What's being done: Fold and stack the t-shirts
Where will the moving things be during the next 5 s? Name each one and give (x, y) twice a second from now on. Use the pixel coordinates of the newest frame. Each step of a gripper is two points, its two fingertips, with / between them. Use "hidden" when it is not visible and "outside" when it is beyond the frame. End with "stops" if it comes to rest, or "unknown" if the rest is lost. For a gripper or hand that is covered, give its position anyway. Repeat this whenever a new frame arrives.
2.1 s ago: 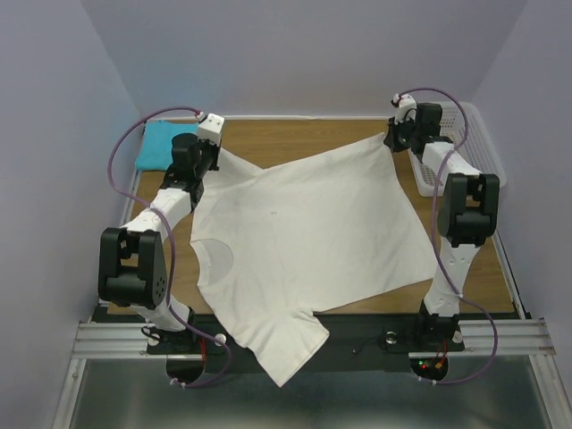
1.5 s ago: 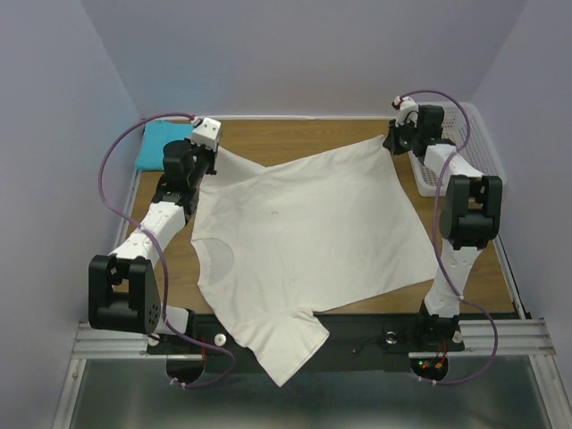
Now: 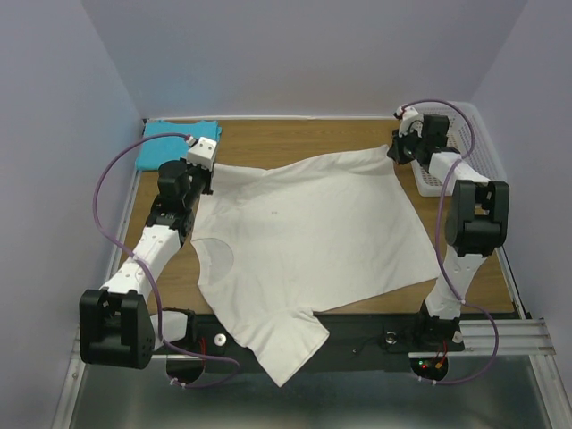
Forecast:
robot's left gripper: (209, 166)/(209, 166) (208, 172)/(208, 172) (210, 179)/(210, 179) (211, 182)/(211, 182) (211, 184)/(211, 184) (212, 186)/(212, 186) (213, 188)/(213, 188) (214, 191)/(214, 191) (216, 194)/(216, 194) (219, 195)/(219, 195) (222, 198)/(222, 198)
robot's right gripper: (388, 153)/(388, 153) (390, 152)/(390, 152) (389, 155)/(389, 155) (389, 160)/(389, 160) (390, 160)/(390, 160) (390, 162)/(390, 162) (391, 161)/(391, 161) (393, 162)/(396, 160) (387, 160)/(398, 152) (383, 157)/(394, 153) (382, 166)/(392, 163)

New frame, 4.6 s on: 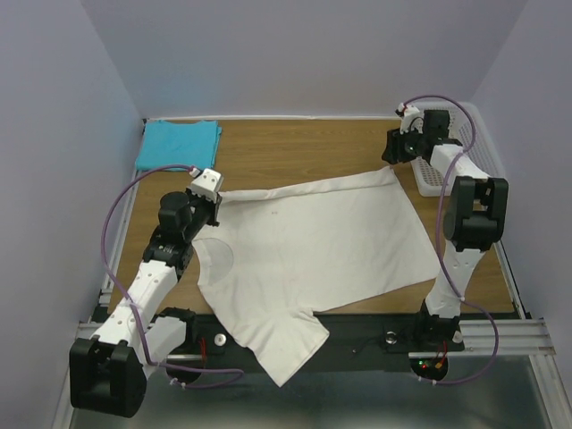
robot's left gripper: (220, 197)/(220, 197) (222, 198)/(222, 198) (222, 198)/(222, 198) (223, 198)/(223, 198) (224, 199)/(224, 199) (227, 200)/(227, 200) (228, 205)/(228, 205) (234, 209)/(234, 209) (245, 214)/(245, 214) (250, 215)/(250, 215) (251, 217)/(251, 217)
robot's right gripper: (383, 157)/(394, 153) (381, 168)/(391, 165) (383, 169)/(385, 168) (388, 171)/(388, 171) (389, 196)/(399, 190) (384, 179)/(392, 175) (381, 180)/(389, 176) stops

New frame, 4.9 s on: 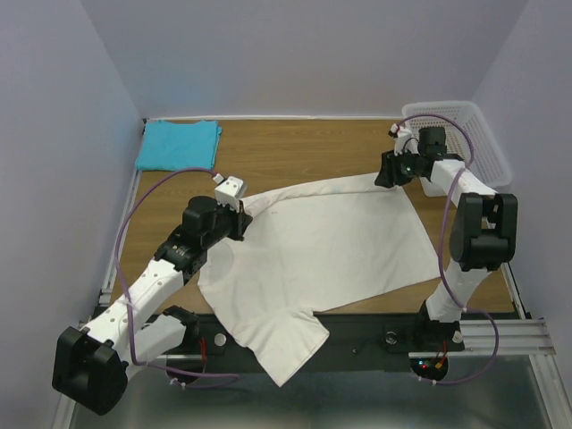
robot's left gripper: (251, 217)/(251, 217) (251, 217)/(251, 217) (252, 217)/(252, 217) (252, 217)/(252, 217) (252, 218)/(252, 218) (251, 221)/(251, 221) (252, 234)/(252, 234) (243, 234)/(262, 234) (233, 214)/(255, 210) (247, 210)/(264, 209) (248, 210)/(262, 210)
robot's right gripper: (376, 182)/(384, 179) (385, 177)/(394, 175) (388, 175)/(393, 174) (389, 176)/(395, 175) (391, 181)/(391, 181) (397, 174)/(397, 174) (395, 182)/(400, 180) (391, 180)/(401, 176) (341, 186)/(347, 177) (330, 187)/(337, 181) (340, 187)/(347, 181)

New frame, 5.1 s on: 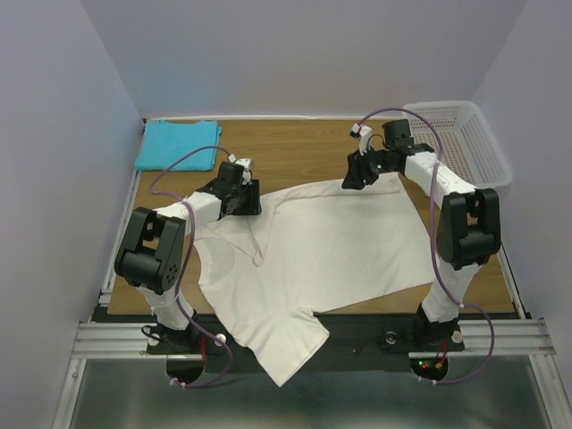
robot's left gripper: (247, 210)/(261, 210) (255, 213)/(256, 214) (258, 212)/(258, 212) (259, 212)/(259, 212) (258, 212)/(258, 212) (258, 213)/(258, 213) (258, 212)/(258, 212) (256, 212)/(256, 212) (261, 220)/(261, 220) (271, 233)/(271, 233) (278, 236)/(278, 236)
robot's right gripper: (342, 186)/(349, 180) (351, 185)/(359, 179) (383, 177)/(393, 172) (392, 181)/(398, 178) (395, 178)/(399, 176) (394, 181)/(398, 179) (396, 180)/(396, 180) (402, 176)/(402, 176) (405, 187)/(405, 187) stops

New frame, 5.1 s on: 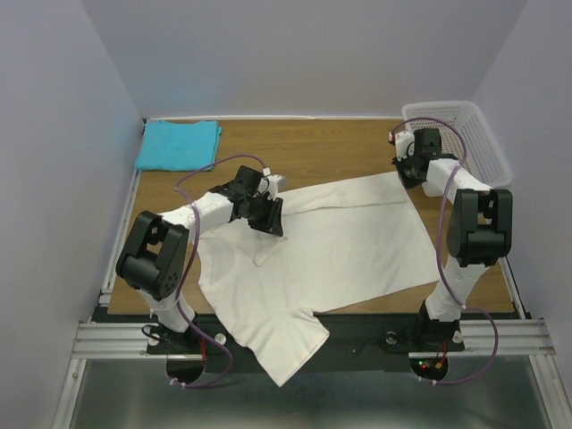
white t-shirt: (307, 254) (307, 254) (307, 254) (307, 254) (307, 254) (308, 253) (308, 251) (308, 250) (307, 237) (305, 230) (305, 226)
robot's left gripper: (276, 232)/(283, 234) (227, 193)/(251, 193) (189, 222)/(207, 208) (198, 220)/(211, 208) (208, 212)/(208, 212) (207, 209)/(207, 209) (207, 209)/(207, 209) (205, 208)/(205, 208) (195, 197)/(195, 197) (194, 197)/(194, 197) (177, 171)/(192, 164)
robot's right gripper: (404, 184)/(406, 183) (391, 170)/(398, 167) (388, 173)/(394, 171) (387, 174)/(394, 172) (389, 172)/(396, 170) (393, 174)/(400, 172) (394, 178)/(401, 176) (396, 174)/(396, 174) (389, 157)/(389, 157) (384, 147)/(385, 147) (383, 143)/(395, 138)

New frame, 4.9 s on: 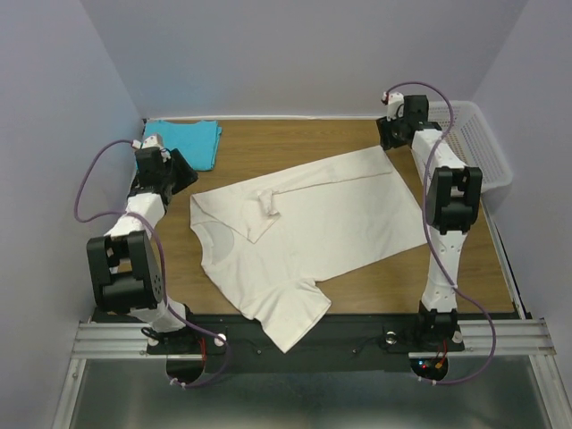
robot's left gripper: (182, 181)/(196, 173) (194, 213)/(207, 204) (201, 216)/(210, 207) (204, 210)/(205, 209) (204, 209)/(204, 209) (204, 208)/(204, 208) (205, 208)/(205, 208) (204, 207)/(204, 207) (206, 205)/(206, 205) (203, 193)/(210, 188) (222, 208)/(229, 204)
robot's right gripper: (381, 144)/(393, 140) (382, 150)/(393, 146) (379, 158)/(390, 155) (379, 158)/(390, 155) (382, 159)/(391, 157) (385, 169)/(391, 167) (389, 168)/(389, 168) (394, 151)/(394, 151) (391, 161)/(397, 159) (376, 144)/(386, 140) (281, 201)/(286, 195)

